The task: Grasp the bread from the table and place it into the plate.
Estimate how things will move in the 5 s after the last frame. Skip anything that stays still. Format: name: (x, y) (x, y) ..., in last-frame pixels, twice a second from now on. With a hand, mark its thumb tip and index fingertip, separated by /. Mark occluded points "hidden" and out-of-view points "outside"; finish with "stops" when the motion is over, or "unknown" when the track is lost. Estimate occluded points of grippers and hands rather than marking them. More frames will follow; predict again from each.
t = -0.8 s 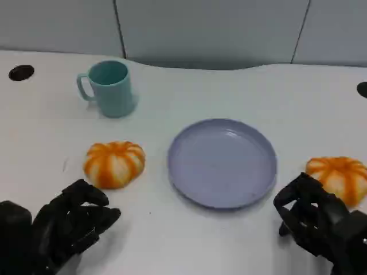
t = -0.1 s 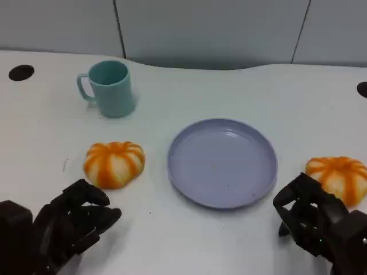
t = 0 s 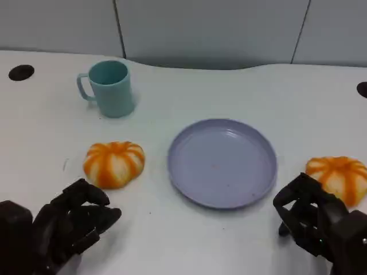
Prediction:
orange striped bread roll: (114, 164) (114, 164) (114, 164) (116, 162) (118, 161) (121, 143) (145, 118) (216, 129) (231, 153) (232, 160) (233, 162)
left black robot hand: (119, 213)/(107, 203) (119, 187)/(116, 170) (110, 183)/(118, 140) (112, 182)/(120, 140) (116, 181)/(121, 146) (127, 168)/(119, 131) (155, 150)/(139, 107) (214, 160)/(212, 114) (223, 176)/(233, 141) (219, 169)/(238, 120) (186, 170)/(207, 118)
right black robot hand: (279, 208)/(275, 202) (274, 207)/(271, 201) (270, 207)/(267, 201) (270, 211)/(267, 205) (271, 214)/(268, 207) (270, 213)/(267, 207) (267, 212)/(264, 206) (262, 211)/(260, 206) (258, 214)/(256, 208) stops

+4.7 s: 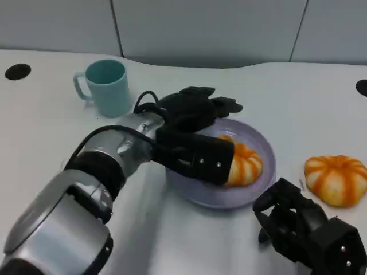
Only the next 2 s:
left black robot hand: (218, 166)/(241, 108) (164, 172)/(184, 125) (110, 179)/(127, 143) (113, 202)/(117, 179) (117, 225)/(107, 216)
right black robot hand: (257, 214)/(255, 208) (261, 212)/(258, 206) (264, 210)/(261, 204) (269, 211)/(266, 205) (273, 212)/(270, 206)

